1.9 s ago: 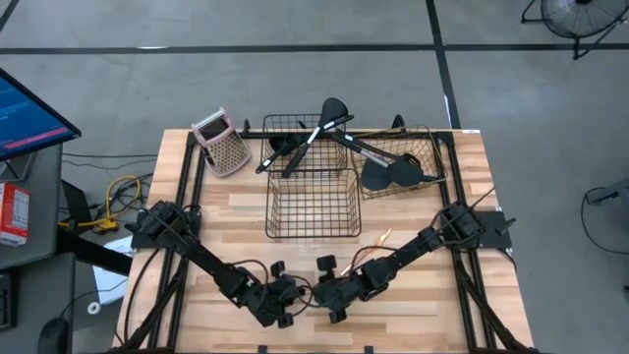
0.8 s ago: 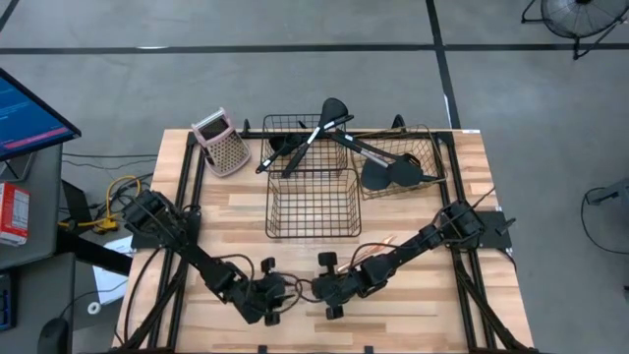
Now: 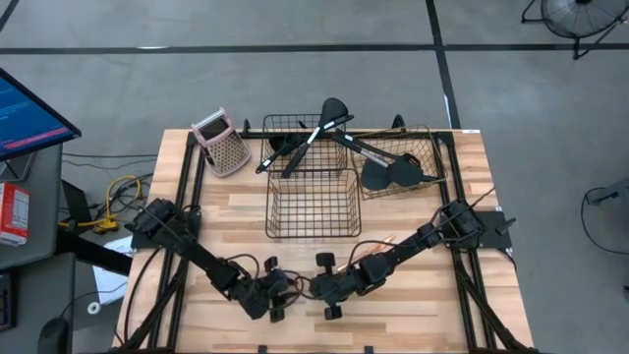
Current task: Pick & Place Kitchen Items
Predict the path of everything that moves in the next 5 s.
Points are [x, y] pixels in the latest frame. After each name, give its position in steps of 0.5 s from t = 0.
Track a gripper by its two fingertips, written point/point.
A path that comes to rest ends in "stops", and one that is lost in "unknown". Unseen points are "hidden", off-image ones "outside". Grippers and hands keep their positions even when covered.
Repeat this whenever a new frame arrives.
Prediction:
copper knife: [316, 288] [319, 287] [321, 286] [329, 285] [330, 270] [320, 198] [313, 213] [312, 212] [307, 226] [307, 232] [307, 232]
robot's left gripper: [296, 282]/[298, 291] [296, 290]/[296, 291] [296, 292]/[296, 292] [300, 293]/[300, 293] [300, 280]/[300, 280] [294, 212]/[294, 212] [297, 215]/[297, 215] [298, 215]/[298, 215] [296, 219]/[301, 227] [290, 221]/[292, 231] [280, 274]/[279, 286]
robot's right gripper: [313, 290]/[313, 290] [312, 290]/[312, 289] [318, 290]/[317, 281] [343, 267]/[342, 258] [374, 235]/[373, 225] [382, 227]/[381, 217] [388, 237]/[387, 227] [388, 237]/[387, 228] [391, 237]/[390, 226] [401, 267]/[402, 250] [367, 293]/[364, 277]

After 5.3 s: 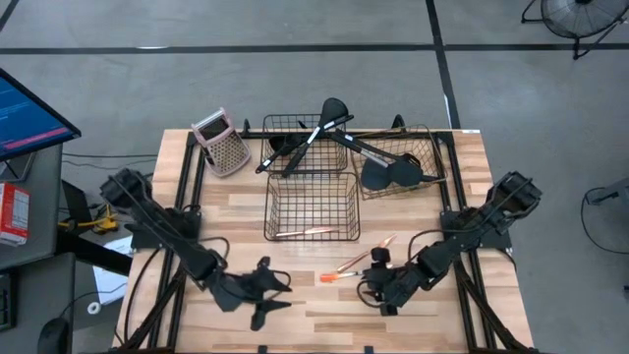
orange-handled silver knife: [356, 273] [356, 273] [351, 275] [337, 281] stops
robot's left gripper: [291, 292]/[291, 305] [297, 293]/[297, 302] [297, 291]/[298, 301] [299, 282]/[300, 291] [294, 285]/[295, 291] [295, 281]/[296, 286] [295, 286]/[295, 286] [299, 285]/[299, 285] [302, 286]/[302, 286] [304, 291]/[304, 291] [303, 291]/[303, 291]
robot's right gripper: [364, 293]/[362, 280] [376, 267]/[376, 266] [378, 266]/[378, 266] [362, 276]/[362, 276] [357, 278]/[357, 278] [357, 279]/[357, 279] [357, 280]/[357, 280] [364, 279]/[364, 273] [364, 280]/[364, 275] [364, 280]/[364, 275] [367, 285]/[364, 269]

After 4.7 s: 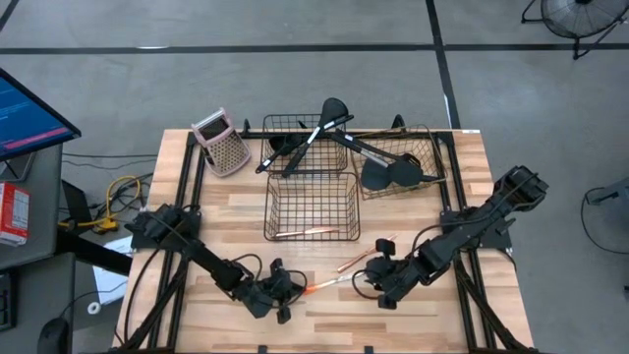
orange-handled silver knife: [335, 281] [334, 281] [333, 281] [332, 281] [331, 280] [330, 279] [329, 278] [328, 278] [328, 278] [330, 278] [328, 263]
robot's left gripper: [304, 292]/[304, 292] [302, 291]/[302, 291] [302, 291]/[302, 291] [302, 291]/[302, 291] [302, 291]/[302, 292] [304, 287]/[305, 293] [305, 280]/[308, 296] [304, 280]/[305, 287] [304, 287]/[304, 290] [304, 289]/[304, 293] [303, 274]/[304, 279]
robot's right gripper: [365, 281]/[365, 274] [364, 286]/[362, 268] [357, 286]/[353, 271] [355, 278]/[353, 269] [352, 272]/[352, 271] [351, 273]/[351, 272] [350, 274]/[350, 274] [350, 274]/[350, 274] [353, 267]/[353, 267] [360, 248]/[360, 248] [379, 236]/[379, 235]

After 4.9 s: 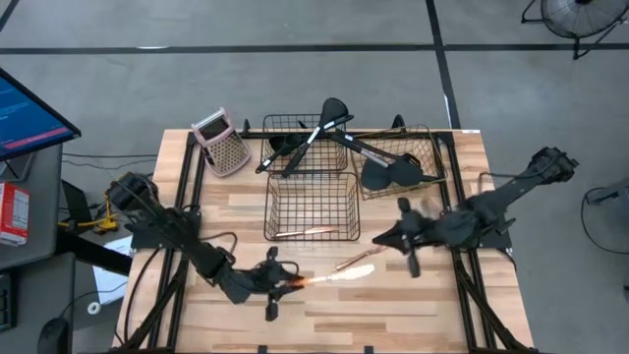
orange-handled silver knife: [331, 277] [317, 206] [314, 217] [313, 220] [313, 219] [313, 219] [313, 217] [313, 207] stops
copper knife: [366, 254] [366, 254] [366, 254] [366, 254] [366, 254] [366, 254] [366, 254] [366, 254] [366, 254] [364, 256] [352, 264]
robot's left gripper: [305, 284]/[305, 288] [292, 220]/[294, 224] [293, 223]/[295, 227] [295, 224]/[297, 228] [297, 217]/[301, 227] [284, 281]/[284, 281] [300, 272]/[300, 272] [306, 272]/[306, 272] [299, 290]/[299, 290] [295, 281]/[295, 281] [293, 282]/[294, 283]
robot's right gripper: [371, 241]/[371, 240] [402, 213]/[402, 212] [397, 220]/[397, 220] [397, 221]/[397, 221] [396, 227]/[396, 224] [387, 256]/[387, 256] [358, 266]/[358, 265] [351, 247]/[351, 247] [386, 241]/[386, 241] [389, 246]/[389, 246] [362, 278]/[362, 278]

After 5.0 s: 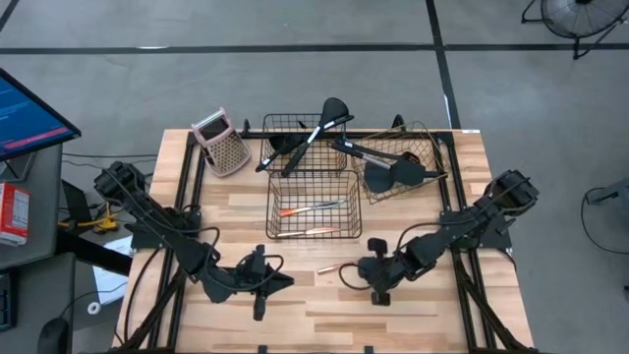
copper knife: [352, 264] [352, 264] [352, 264] [352, 264] [352, 264] [353, 264] [353, 264] [353, 264] [354, 278] [355, 292] [355, 293]
robot's left gripper: [293, 282]/[294, 283] [304, 288]/[305, 300] [318, 276]/[322, 288] [324, 261]/[330, 276] [331, 274]/[335, 289] [330, 267]/[336, 281] [326, 269]/[328, 273] [328, 277]/[329, 278] [328, 285]/[328, 287] [326, 284]/[326, 285] [333, 291]/[335, 300]
robot's right gripper: [362, 278]/[362, 278] [368, 267]/[368, 267] [376, 253]/[376, 253] [377, 253]/[377, 253] [377, 253]/[377, 253] [378, 255]/[378, 255] [378, 256]/[378, 256] [379, 255]/[379, 255] [391, 237]/[391, 237] [399, 231]/[399, 231] [399, 231]/[399, 231]

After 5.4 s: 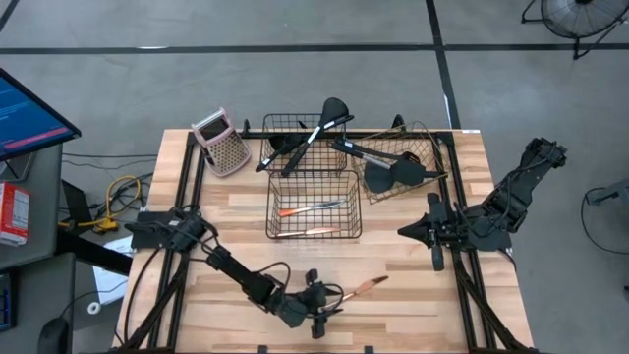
copper knife: [355, 293] [353, 294] [353, 294] [354, 294] [355, 293] [352, 288] [351, 279] [349, 269] stops
robot's left gripper: [341, 298]/[343, 312] [332, 308]/[333, 320] [324, 299]/[326, 307] [319, 292]/[320, 298] [321, 296]/[321, 297] [319, 293]/[319, 293] [318, 286]/[318, 286] [316, 280]/[316, 280] stops
robot's right gripper: [399, 231]/[399, 231] [399, 231]/[399, 231] [399, 231]/[399, 231] [399, 231]/[399, 231] [399, 232]/[399, 232] [399, 232]/[399, 232] [399, 232]/[399, 232] [399, 233]/[399, 233] [393, 261]/[392, 254] [382, 276]/[379, 260] [380, 264]/[377, 250]

